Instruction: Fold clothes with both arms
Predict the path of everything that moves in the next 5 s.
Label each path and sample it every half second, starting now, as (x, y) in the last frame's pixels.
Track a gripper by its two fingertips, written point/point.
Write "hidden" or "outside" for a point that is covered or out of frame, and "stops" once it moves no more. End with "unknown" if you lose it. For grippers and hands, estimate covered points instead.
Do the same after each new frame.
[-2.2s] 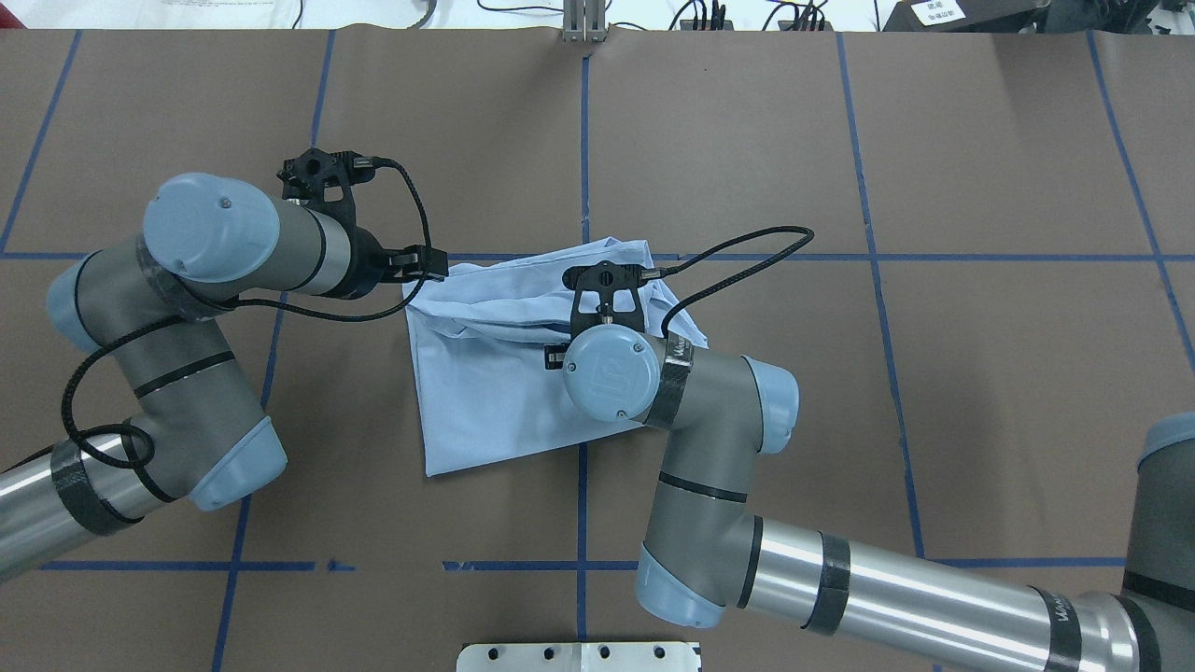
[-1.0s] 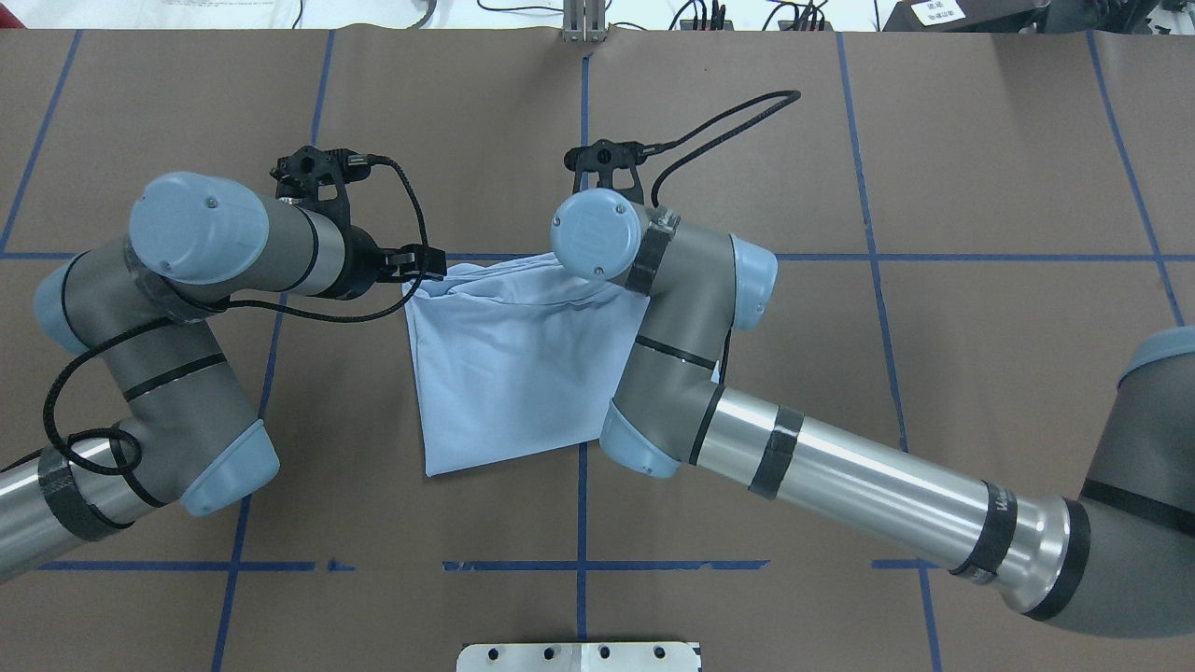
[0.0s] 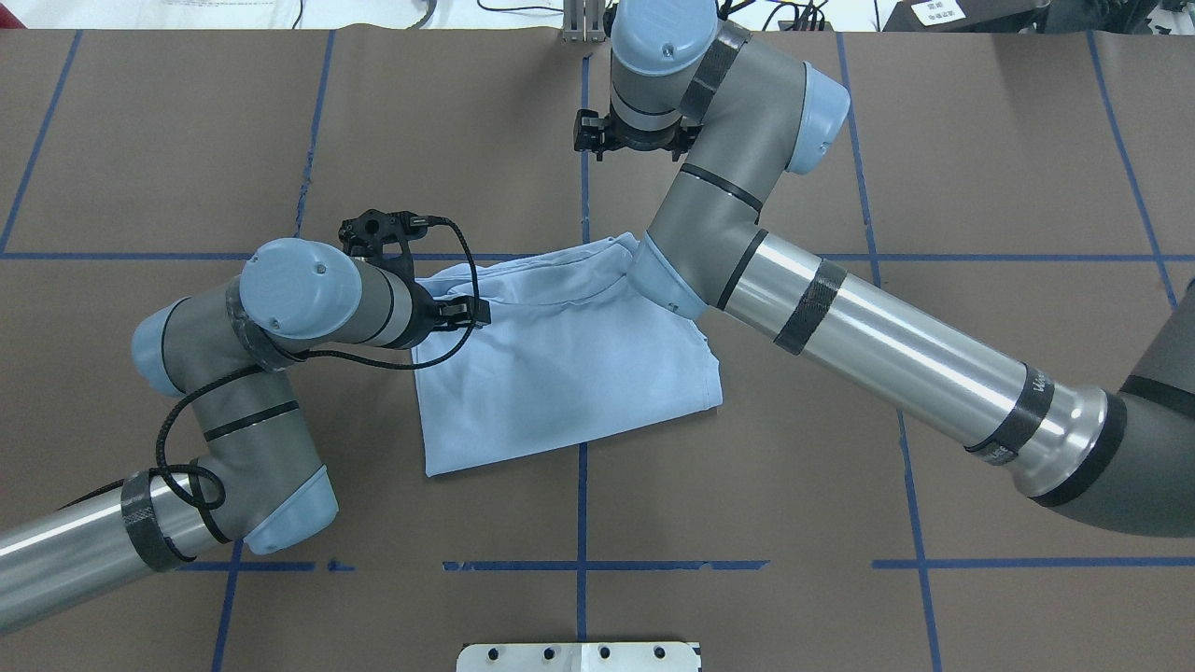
light blue shirt: (553, 357) (544, 347) (536, 337) (530, 330) (530, 330) (530, 330) (530, 330) (530, 330) (540, 322) (549, 314) (549, 314)
robot's left gripper: (412, 328)/(477, 320) (412, 333)/(476, 326) (395, 299)/(458, 292) (355, 222)/(418, 215) (353, 197)/(416, 191) (351, 195)/(414, 190) (351, 194)/(415, 188) (353, 193)/(416, 188) (353, 192)/(417, 187) (355, 193)/(419, 188) (378, 212)/(441, 203)
robot's right gripper: (601, 153)/(670, 153) (603, 155)/(671, 154) (602, 154)/(671, 154) (601, 159)/(670, 159) (574, 210)/(642, 210) (581, 249)/(630, 246) (602, 244)/(619, 243) (618, 234)/(618, 234) (635, 230)/(635, 230) (643, 215)/(648, 215) (632, 175)/(691, 172)

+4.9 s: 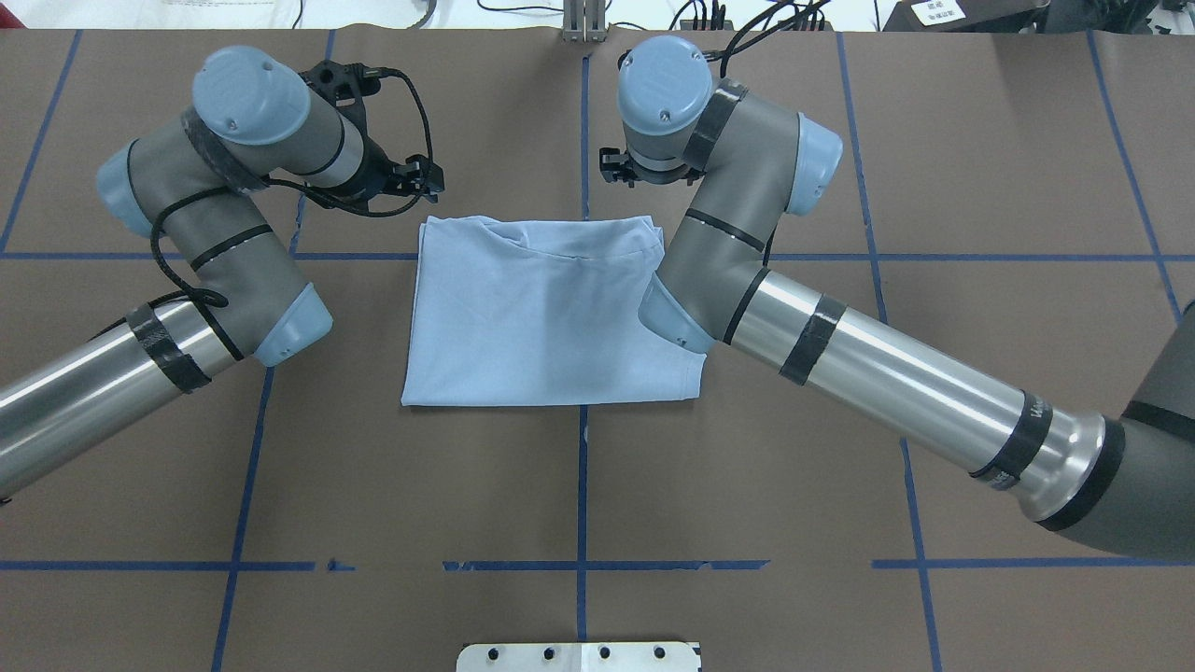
light blue shirt: (549, 314) (549, 314) (549, 314) (549, 314) (549, 314) (549, 314) (549, 314) (525, 297) stops
robot's left gripper: (371, 206)/(434, 198) (411, 234)/(466, 220) (432, 221)/(461, 212) (435, 221)/(470, 210) (439, 229)/(471, 220) (452, 227)/(456, 226) (439, 216)/(439, 216) (418, 201)/(427, 199) (325, 168)/(382, 165) (103, 93)/(177, 117) outside
robot's right gripper: (634, 181)/(683, 179) (632, 164)/(698, 162) (630, 164)/(697, 161) (630, 165)/(697, 162) (631, 165)/(698, 163) (630, 165)/(697, 163) (631, 165)/(697, 163) (630, 168)/(697, 165) (664, 145)/(732, 144) (882, 96)/(957, 81) (1164, 127)/outside

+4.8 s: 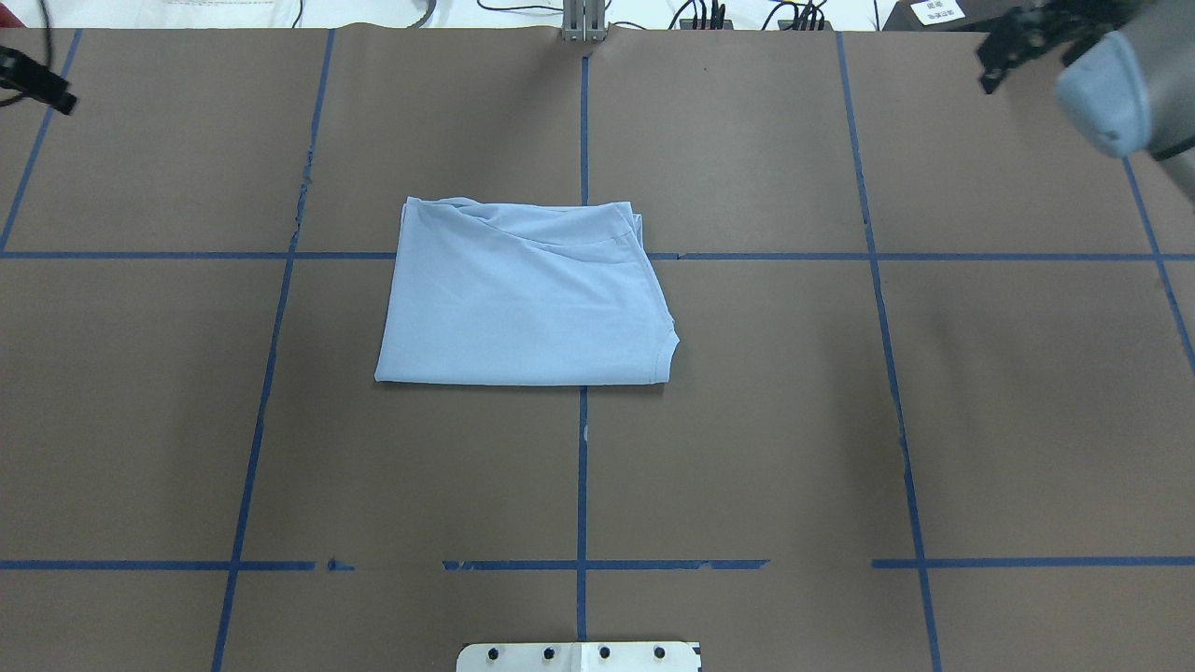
robot's left gripper: outside/(5, 103) outside outside outside outside outside outside outside outside outside outside
robot's right gripper: (1050, 96)/(1127, 75) outside outside outside outside outside outside outside outside outside outside

